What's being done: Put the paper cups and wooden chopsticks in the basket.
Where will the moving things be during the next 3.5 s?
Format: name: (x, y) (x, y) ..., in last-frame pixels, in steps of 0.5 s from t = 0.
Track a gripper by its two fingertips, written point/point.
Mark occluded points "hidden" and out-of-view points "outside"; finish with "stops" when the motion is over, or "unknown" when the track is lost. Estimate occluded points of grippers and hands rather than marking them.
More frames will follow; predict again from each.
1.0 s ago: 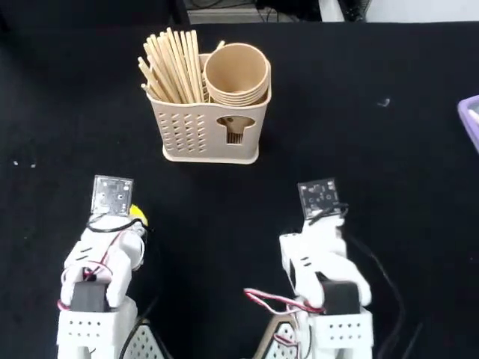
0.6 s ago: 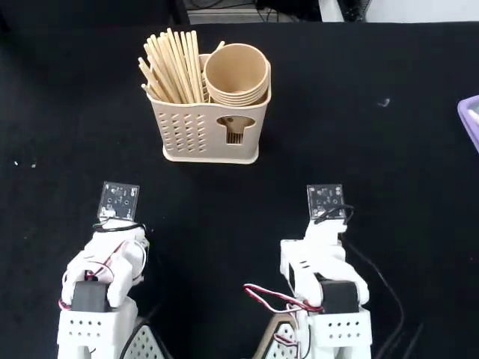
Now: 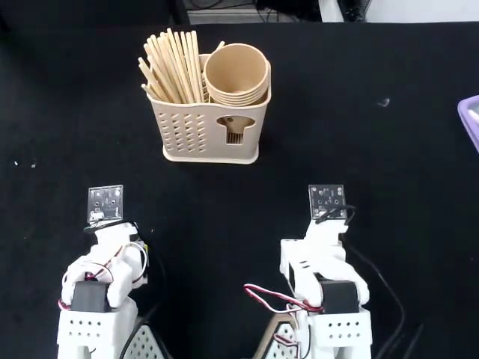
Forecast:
left gripper: (132, 235)/(126, 235) (127, 237)/(121, 238) (122, 238)/(116, 239) stops

